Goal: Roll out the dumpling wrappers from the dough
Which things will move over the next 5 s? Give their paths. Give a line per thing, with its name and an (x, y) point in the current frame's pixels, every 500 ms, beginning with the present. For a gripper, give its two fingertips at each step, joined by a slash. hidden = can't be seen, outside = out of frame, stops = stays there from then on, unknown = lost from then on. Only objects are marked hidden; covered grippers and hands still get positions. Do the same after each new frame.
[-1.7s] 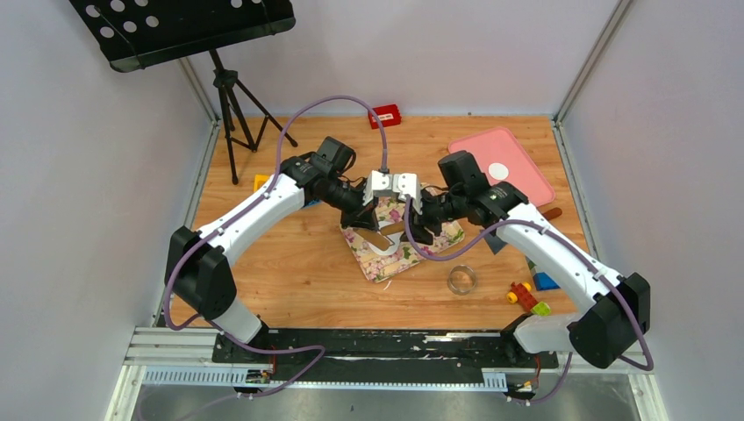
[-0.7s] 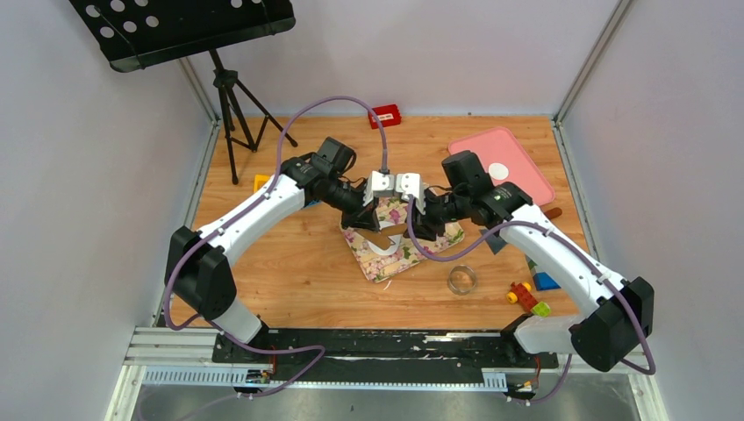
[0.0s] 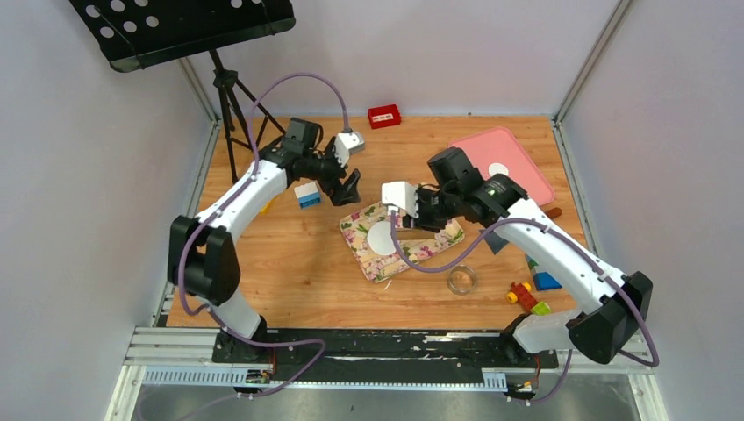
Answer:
wooden dough roller: (415, 231) (401, 232) (389, 234) (387, 243) (390, 250) (393, 252) (400, 246) (403, 234) (402, 215) (400, 218) (397, 225)
robot's left gripper: (347, 178)/(360, 200) (345, 194)/(359, 212) (355, 207)/(364, 218) (360, 209)/(360, 209) (360, 210)/(360, 210) (360, 210)/(360, 210) (354, 198)/(367, 215) (362, 168)/(372, 193) (379, 203)/(378, 226) (385, 209)/(385, 224) (387, 221)/(387, 221)
robot's right gripper: (411, 225)/(411, 214) (394, 222)/(392, 211) (384, 231)/(382, 221) (385, 244)/(383, 234) (388, 257)/(385, 247) (392, 261)/(388, 251) (390, 238)/(389, 228) (391, 213)/(392, 202) (399, 192)/(403, 181) stops

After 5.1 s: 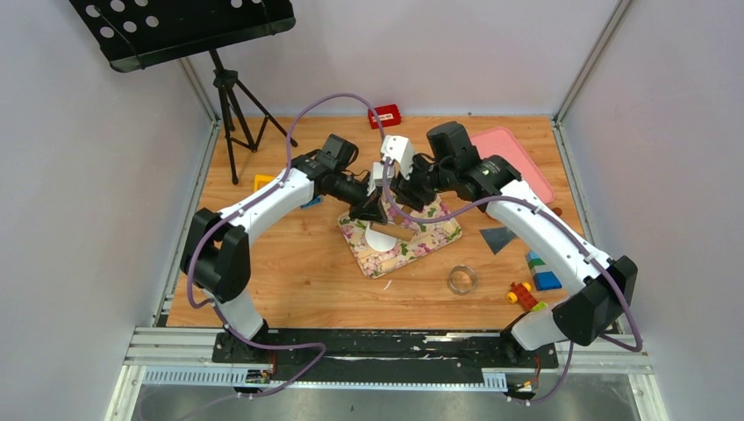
wooden dough roller: (396, 226) (393, 227) (390, 229) (401, 228) (400, 227) (383, 234) (379, 231) (383, 238) (386, 243) (388, 253) (383, 230)
robot's left gripper: (386, 221)/(386, 221) (382, 223)/(382, 223) (381, 224)/(381, 224) (373, 199)/(377, 224) (343, 190)/(357, 209) (352, 200)/(365, 218) (358, 207)/(359, 207) stops
robot's right gripper: (398, 199)/(403, 184) (405, 215)/(411, 194) (408, 217)/(410, 209) (410, 215)/(411, 207) (407, 219)/(408, 209) (388, 226)/(387, 216) (388, 228)/(386, 218) (391, 239)/(388, 230) (391, 243)/(388, 233) (397, 254)/(393, 245) (382, 224)/(380, 214)

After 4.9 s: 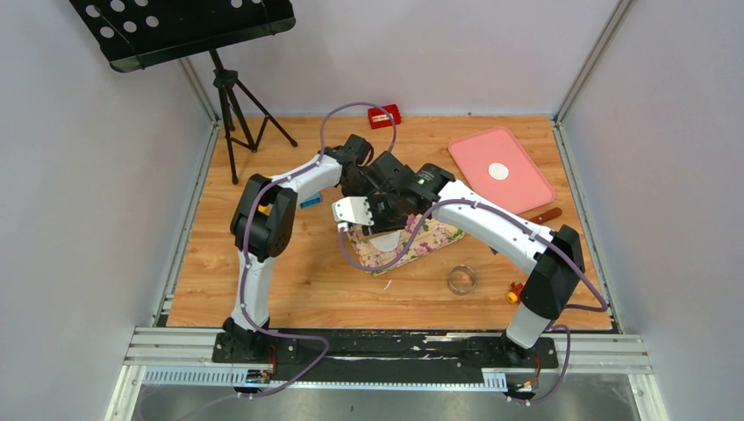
wooden dough roller: (382, 228) (385, 244) (390, 253) (393, 255) (394, 249) (395, 242) (397, 242) (399, 245) (398, 246) (393, 246) (395, 257)
robot's right gripper: (384, 227)/(381, 217) (393, 238)/(389, 228) (396, 251)/(391, 242) (404, 259)/(399, 250) (404, 225)/(401, 215) (406, 229)/(403, 220) (411, 237)/(407, 228) (414, 244)/(411, 234) (418, 252)/(414, 242) (400, 226)/(396, 216) (401, 251)/(396, 242)

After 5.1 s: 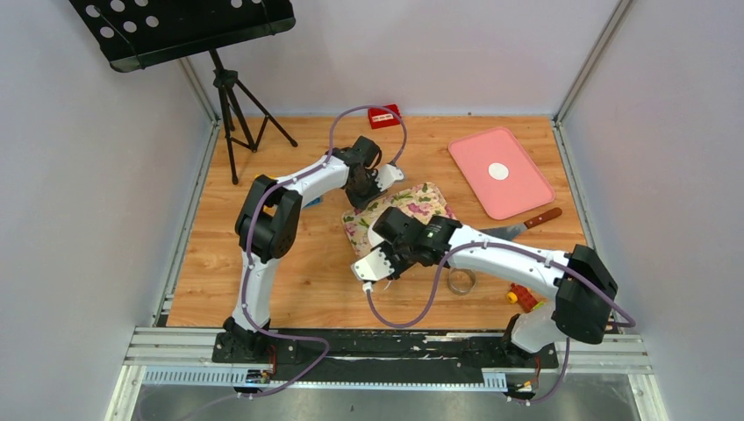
wooden dough roller: (398, 261) (398, 256) (392, 243) (390, 252) (388, 262) (385, 262) (382, 260) (379, 257) (383, 264) (388, 266) (398, 238)
robot's right gripper: (402, 253)/(397, 244) (412, 259)/(406, 250) (390, 224)/(387, 215) (390, 243)/(385, 235) (398, 255)/(392, 247) (396, 243)/(392, 234) (386, 235)/(382, 226) (391, 246)/(386, 237) (397, 253)/(392, 245) (404, 262)/(399, 253) (415, 229)/(412, 219)

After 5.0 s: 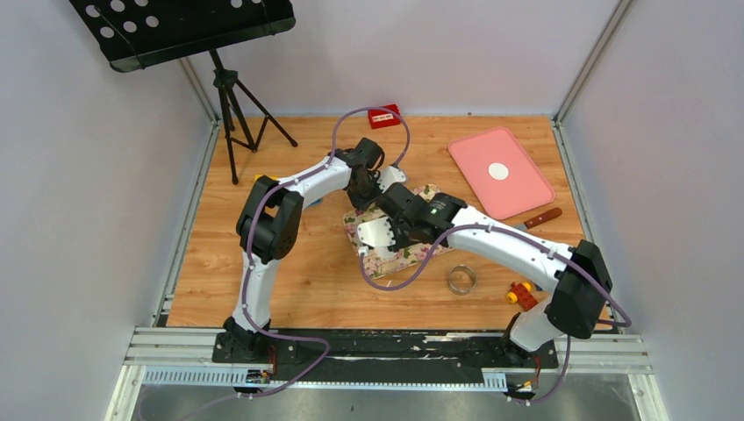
wooden dough roller: (398, 237) (400, 249) (402, 260) (400, 260) (384, 258) (382, 265) (387, 274) (391, 267) (394, 255) (397, 249) (402, 260)
robot's right gripper: (415, 231)/(412, 221) (412, 232)/(409, 223) (421, 257)/(417, 248) (413, 247)/(409, 237) (388, 236)/(383, 227) (395, 251)/(389, 243) (405, 261)/(399, 252) (411, 266)/(405, 257) (408, 226)/(405, 216) (415, 244)/(412, 234) (423, 265)/(419, 256)

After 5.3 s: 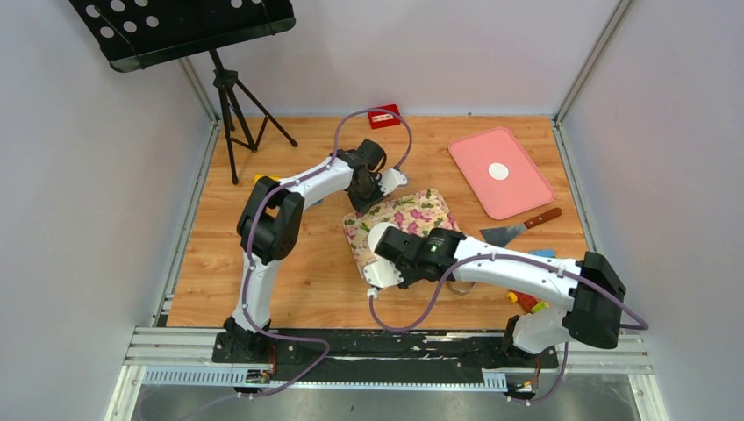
wooden dough roller: (405, 266) (455, 203) (429, 226) (393, 237) (389, 242) (388, 249) (389, 253) (389, 253) (382, 252) (374, 256) (374, 261)
robot's right gripper: (425, 260)/(421, 250) (465, 193)/(470, 183) (430, 234)/(432, 224) (408, 231)/(408, 221) (405, 239)/(404, 229) (408, 249)/(406, 239) (410, 255)/(408, 245) (415, 261)/(413, 251) (389, 232)/(386, 222) (388, 258)/(383, 249) (396, 268)/(391, 260)

